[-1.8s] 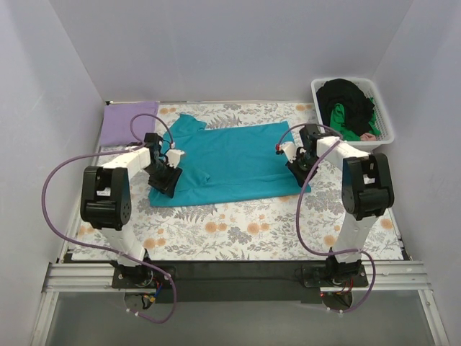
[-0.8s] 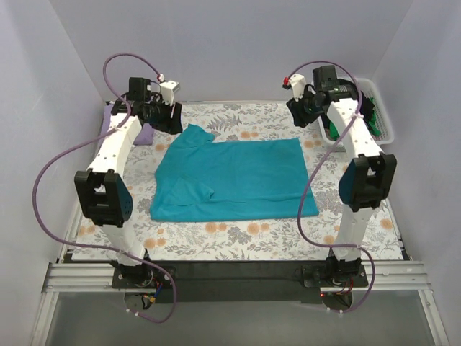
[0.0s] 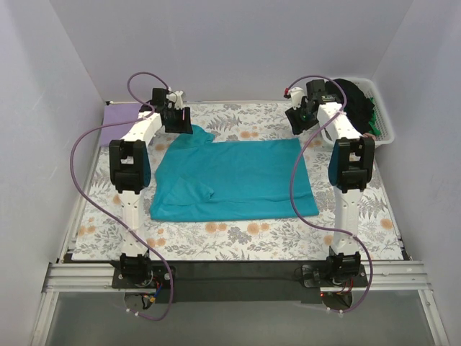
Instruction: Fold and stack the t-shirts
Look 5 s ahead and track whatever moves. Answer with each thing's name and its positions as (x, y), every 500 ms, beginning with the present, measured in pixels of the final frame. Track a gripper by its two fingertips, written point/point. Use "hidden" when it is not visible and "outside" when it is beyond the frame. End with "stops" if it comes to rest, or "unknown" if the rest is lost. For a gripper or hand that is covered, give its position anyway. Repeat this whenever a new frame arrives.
teal t-shirt: (230, 180) (230, 180) (230, 180) (230, 180) (230, 180) (230, 179) (230, 179) (231, 180) (233, 184) (234, 188) (234, 190)
robot's left gripper: (181, 132)/(193, 132) (180, 132)/(192, 132) (182, 127)/(194, 127) (184, 128)/(195, 128) (194, 129)/(196, 129) (192, 127)/(193, 127) (189, 119)/(190, 119) (182, 128)/(183, 128) (178, 142)/(180, 142) (175, 159)/(176, 160) (174, 162)/(175, 163)
robot's right gripper: (294, 133)/(302, 128) (291, 144)/(298, 140) (295, 142)/(295, 142) (294, 142)/(294, 142) (294, 142)/(294, 142) (295, 143)/(295, 143) (297, 139)/(297, 139) (299, 142)/(299, 142) (303, 146)/(303, 146) (304, 158)/(304, 158) (304, 163)/(304, 163)

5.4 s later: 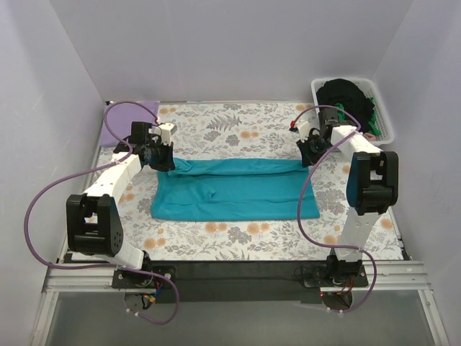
teal t-shirt: (234, 190) (235, 190) (235, 190) (235, 190) (235, 190) (235, 190) (235, 190) (235, 190) (235, 192) (233, 193) (224, 180)
robot's left gripper: (173, 167)/(175, 167) (172, 175)/(179, 178) (183, 170)/(192, 172) (193, 172)/(202, 175) (197, 166)/(206, 170) (198, 169)/(207, 172) (204, 174)/(205, 175) (198, 180)/(203, 183) (188, 190)/(195, 191) (188, 176)/(194, 177) (194, 133)/(203, 134)
robot's right gripper: (304, 165)/(304, 165) (300, 169)/(307, 164) (297, 164)/(300, 162) (301, 179)/(302, 178) (303, 180)/(303, 179) (303, 179)/(303, 179) (303, 178)/(303, 178) (301, 164)/(302, 164) (292, 169)/(292, 169) (295, 203)/(295, 203) (264, 189)/(264, 188)

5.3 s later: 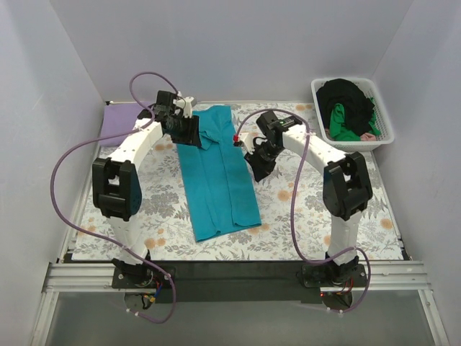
robot's left gripper: (192, 144)/(201, 145) (192, 168)/(200, 168) (200, 161)/(208, 161) (202, 161)/(211, 161) (193, 159)/(201, 168) (196, 236)/(194, 252) (197, 237)/(196, 253) (198, 234)/(196, 252) (198, 234)/(196, 252) (196, 233)/(196, 249) (200, 224)/(200, 240)
robot's right gripper: (256, 181)/(256, 180) (245, 193)/(246, 193) (244, 202)/(244, 202) (246, 200)/(246, 199) (247, 189)/(248, 184) (257, 235)/(255, 230) (253, 232)/(250, 224) (256, 231)/(252, 220) (256, 232)/(253, 222) (251, 224)/(251, 224) (252, 222)/(252, 222)

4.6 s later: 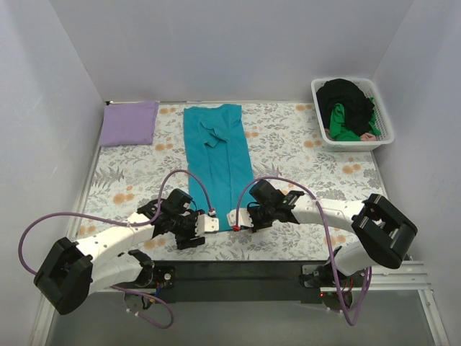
teal t-shirt: (219, 169) (219, 169) (219, 169) (219, 169) (220, 171) (221, 165) (221, 158) (220, 153) (220, 150) stops
robot's left gripper: (197, 230)/(197, 246) (201, 222)/(201, 238) (198, 228)/(198, 241) (201, 228)/(201, 230) (199, 228)/(199, 230) (198, 202)/(199, 204) (194, 174)/(195, 176) (191, 162)/(192, 163) (193, 152)/(193, 154) (189, 150)/(191, 155) (184, 136)/(192, 147)
robot's right gripper: (251, 223)/(251, 223) (252, 222)/(252, 222) (252, 223)/(252, 223) (252, 223)/(252, 223) (256, 224)/(256, 224) (254, 196)/(254, 196) (249, 170)/(249, 170) (243, 155)/(243, 155) (242, 146)/(242, 146) (241, 150)/(241, 148) (246, 141)/(247, 126)

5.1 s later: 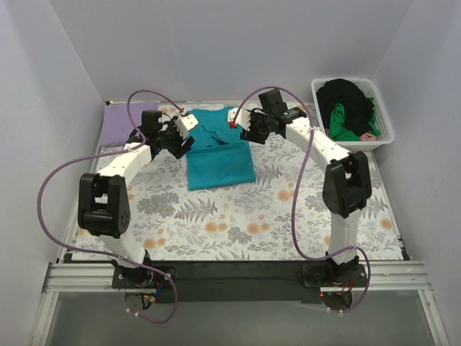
teal t-shirt: (219, 149) (219, 149) (219, 149) (219, 148) (219, 156) (220, 175) (222, 188) (223, 192) (223, 203) stops
robot's left gripper: (183, 137)/(192, 149) (191, 180)/(197, 194) (192, 179)/(198, 194) (195, 183)/(197, 187) (195, 172)/(196, 173) (189, 197)/(190, 199) (193, 176)/(194, 178) (194, 183)/(195, 184) (193, 177)/(198, 191) (219, 178)/(222, 193) (222, 174)/(226, 190)
robot's right gripper: (249, 140)/(250, 127) (250, 178)/(249, 167) (252, 185)/(250, 175) (251, 180)/(251, 180) (252, 170)/(252, 170) (256, 193)/(256, 193) (252, 173)/(252, 173) (252, 181)/(252, 181) (248, 169)/(249, 164) (226, 172)/(227, 171) (223, 178)/(223, 178)

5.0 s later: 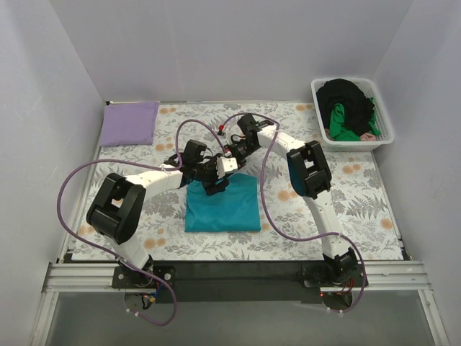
robot's left gripper: (222, 174)/(226, 190) (223, 187)/(224, 188) (224, 175)/(227, 189) (224, 192)/(224, 194) (223, 179)/(225, 187) (223, 175)/(225, 186) (225, 183)/(225, 185) (226, 175)/(226, 177) (226, 174)/(226, 176) (225, 177)/(225, 179) (226, 169)/(226, 171)
robot's right gripper: (223, 178)/(223, 178) (223, 184)/(223, 184) (222, 184)/(222, 184) (223, 185)/(223, 185) (223, 187)/(223, 187) (223, 187)/(223, 187) (223, 187)/(223, 187) (223, 188)/(223, 188) (224, 186)/(224, 186) (230, 175)/(230, 175) (226, 187)/(226, 187)

